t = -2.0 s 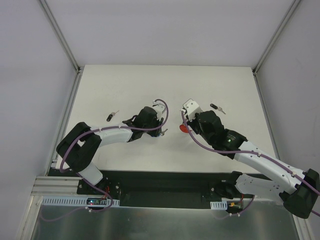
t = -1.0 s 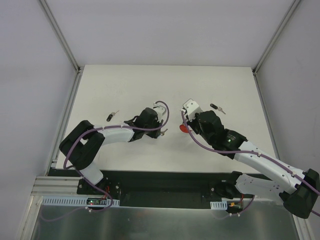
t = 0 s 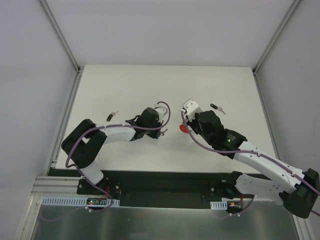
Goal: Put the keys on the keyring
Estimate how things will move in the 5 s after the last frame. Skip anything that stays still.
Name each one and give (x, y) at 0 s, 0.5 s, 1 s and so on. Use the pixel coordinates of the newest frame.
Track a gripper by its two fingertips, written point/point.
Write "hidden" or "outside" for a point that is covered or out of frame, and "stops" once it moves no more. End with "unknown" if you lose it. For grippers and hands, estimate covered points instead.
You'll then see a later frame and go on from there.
key with blue tag: (159, 134) (159, 126) (158, 118) (155, 123) (156, 129) (157, 131) stops
red-handled metal keyring holder: (185, 127) (182, 128) (180, 129) (170, 133) (163, 137) stops
robot's left gripper: (160, 133)/(161, 133) (161, 131)/(161, 131) (156, 115)/(157, 115) (156, 119)/(156, 120) (158, 127)/(158, 127) stops
robot's right gripper: (193, 117)/(193, 117) (191, 118)/(191, 118) (186, 121)/(186, 121) (172, 122)/(172, 122) (166, 127)/(166, 127) stops

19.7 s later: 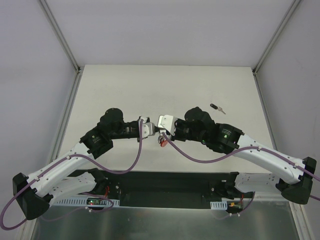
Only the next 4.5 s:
key with blue tag: (159, 131) (159, 131) (159, 131) (159, 131) (159, 131) (159, 131) (159, 132) (159, 133) (158, 134) (151, 143)
red-handled metal keyring holder: (163, 139) (163, 139) (163, 139) (163, 139) (163, 139) (163, 139) (164, 139) (163, 139) (166, 137) (178, 136)
robot's left gripper: (162, 129)/(162, 129) (162, 127)/(162, 128) (162, 127)/(162, 128) (162, 128)/(162, 128) (162, 128)/(162, 128) (162, 128)/(162, 128) (162, 128)/(162, 128) (163, 130)/(163, 130) (162, 129)/(162, 130) (148, 138)/(148, 139)
robot's right gripper: (167, 129)/(167, 129) (167, 128)/(167, 128) (167, 128)/(167, 128) (166, 128)/(166, 128) (166, 128)/(166, 128) (166, 129)/(166, 129) (166, 129)/(166, 129) (165, 131)/(165, 131) (168, 129)/(168, 129) (187, 126)/(187, 126)

